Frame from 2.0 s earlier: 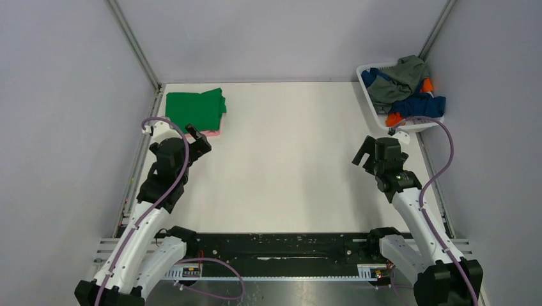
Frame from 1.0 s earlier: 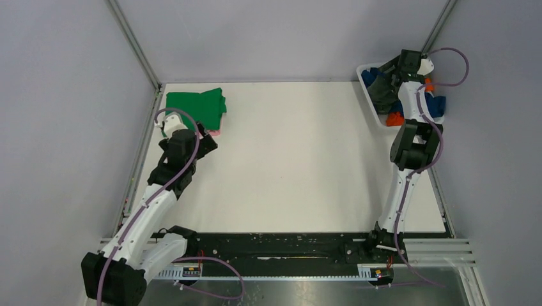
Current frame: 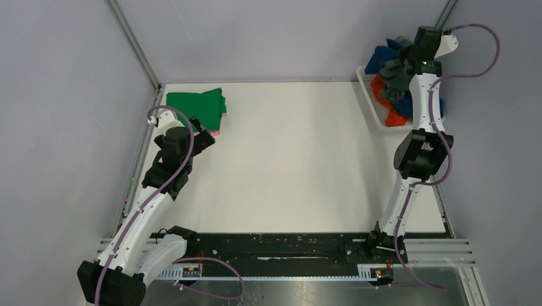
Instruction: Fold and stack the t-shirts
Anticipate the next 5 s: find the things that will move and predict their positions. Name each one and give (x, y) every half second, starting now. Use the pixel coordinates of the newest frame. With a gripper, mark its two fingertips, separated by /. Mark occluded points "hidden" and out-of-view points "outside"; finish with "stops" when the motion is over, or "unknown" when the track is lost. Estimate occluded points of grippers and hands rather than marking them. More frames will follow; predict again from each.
grey t-shirt: (400, 74) (397, 84) (398, 89) (398, 90) (398, 90) (407, 76) (308, 88) (282, 166) (280, 171) stops
dark blue t-shirt: (402, 83) (395, 95) (393, 99) stops
robot's left gripper: (184, 143)/(207, 130) (184, 144)/(207, 132) (188, 145)/(211, 133) (191, 147)/(214, 135) (191, 145)/(214, 133) (189, 141)/(212, 130) (187, 145)/(209, 133) (201, 157)/(222, 146) (200, 185)/(220, 171) (212, 176)/(213, 176) (211, 171)/(212, 170)
robot's right gripper: (404, 53)/(405, 55) (399, 65)/(402, 69) (395, 90)/(408, 103) (389, 98)/(397, 110) (391, 101)/(391, 101) (433, 34)/(433, 34) (311, 73)/(311, 73) (333, 160)/(353, 161) (337, 180)/(358, 183) (337, 171)/(357, 177) (344, 178)/(360, 185)

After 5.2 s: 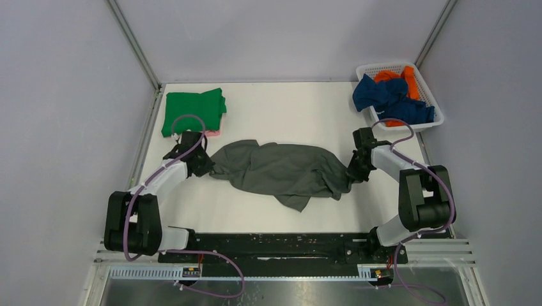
grey t-shirt: (280, 171) (283, 152) (253, 119) (251, 154) (279, 162) (286, 159) (283, 152) (278, 142) stops
robot's left gripper: (211, 168)/(212, 168) (193, 111)/(193, 111) (127, 101)/(127, 101) (166, 48)/(167, 48) (225, 105)/(245, 97) (257, 153)/(278, 152) (245, 161)/(264, 152) (232, 153)/(253, 146) (233, 202)/(253, 202) (248, 196)/(248, 196) (242, 196)/(242, 196)
robot's right gripper: (349, 180)/(351, 181) (366, 115)/(366, 115) (423, 95)/(423, 95) (395, 127)/(395, 127) (365, 171)/(388, 183) (345, 162)/(367, 171) (311, 167)/(331, 173) (328, 153)/(350, 161) (357, 175)/(376, 190) (356, 178)/(371, 191) (360, 183)/(360, 183)

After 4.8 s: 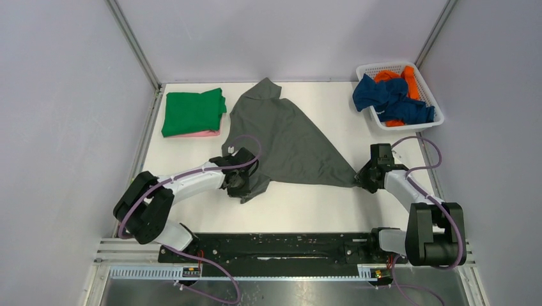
grey t-shirt: (278, 142) (281, 135) (275, 139) (260, 182) (286, 181) (284, 172) (284, 172) (284, 166) stops
robot's left gripper: (244, 196)/(244, 196) (233, 155)/(233, 155) (188, 101)/(188, 101) (151, 108)/(152, 109) (239, 95)/(241, 96) (229, 131)/(251, 127) (244, 144)/(263, 135) (244, 128)/(262, 118) (232, 148)/(254, 142) (225, 226)/(247, 225) (241, 230)/(243, 230)
robot's right gripper: (357, 180)/(364, 186) (366, 165)/(366, 165) (392, 130)/(392, 130) (413, 138)/(413, 138) (369, 135)/(369, 135) (346, 132)/(365, 143) (326, 151)/(344, 162) (328, 131)/(345, 143) (340, 143)/(359, 155) (354, 178)/(373, 192) (353, 194)/(368, 208)

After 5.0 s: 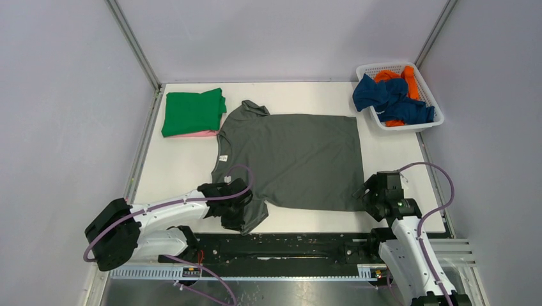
grey t-shirt: (285, 164) (285, 163) (287, 160) (289, 152) (286, 145) (286, 145) (286, 147) (285, 160) (283, 173) (282, 184) (282, 184)
robot's left gripper: (242, 229)/(242, 229) (243, 225)/(243, 225) (248, 205)/(248, 205) (247, 160)/(248, 159) (237, 138)/(239, 137) (228, 136)/(248, 126) (237, 165)/(255, 154) (227, 204)/(248, 193) (227, 134)/(244, 127) (228, 138)/(239, 135) (237, 141)/(238, 140)
robot's right gripper: (353, 195)/(367, 209) (354, 202)/(361, 209) (355, 198)/(355, 198) (353, 169)/(353, 169) (352, 144)/(353, 145) (344, 138)/(361, 153) (326, 158)/(343, 170) (330, 193)/(350, 204) (339, 144)/(357, 157) (342, 131)/(360, 144) (345, 141)/(359, 149)

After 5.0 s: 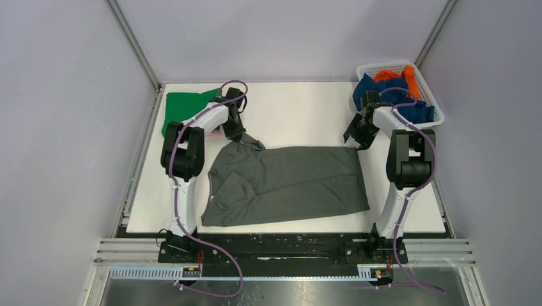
grey t-shirt: (282, 184) (282, 184) (283, 186) (287, 191) (288, 195) (288, 195) (288, 195) (288, 195) (288, 195) (288, 194) (290, 183)
robot's left gripper: (237, 141)/(238, 140) (235, 138)/(236, 138) (232, 152)/(232, 152) (227, 171)/(227, 170) (219, 211)/(234, 206) (238, 178)/(261, 173) (252, 198)/(274, 195) (247, 198)/(270, 197) (240, 200)/(263, 196) (233, 198)/(255, 190) (237, 173)/(256, 160)
robot's right gripper: (346, 142)/(358, 149) (353, 148)/(353, 148) (353, 150)/(353, 150) (357, 151)/(357, 151) (356, 168)/(369, 174) (347, 153)/(368, 163) (342, 158)/(363, 168) (339, 161)/(359, 170) (337, 162)/(356, 170) (322, 169)/(341, 175) (316, 163)/(336, 168)

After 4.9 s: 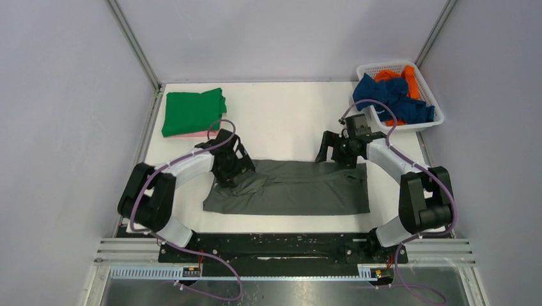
grey t-shirt: (288, 188) (300, 161) (299, 158) (298, 155) (298, 155) (298, 155) (297, 152) (295, 141) (292, 131) stops
robot's left gripper: (234, 184)/(254, 172) (270, 114)/(284, 101) (295, 102)/(303, 88) (279, 87)/(296, 78) (274, 208)/(292, 213) (284, 216)/(289, 218) (285, 205)/(285, 205) (282, 161)/(282, 161) (272, 141)/(272, 140) (256, 133)/(273, 128) (263, 167)/(276, 164)
robot's right gripper: (316, 161)/(335, 167) (313, 183)/(334, 186) (294, 204)/(311, 197) (322, 186)/(343, 190) (329, 202)/(345, 207) (332, 210)/(340, 213) (330, 204)/(330, 204) (318, 157)/(318, 157) (312, 129)/(312, 129) (306, 119)/(319, 124) (315, 156)/(326, 160)

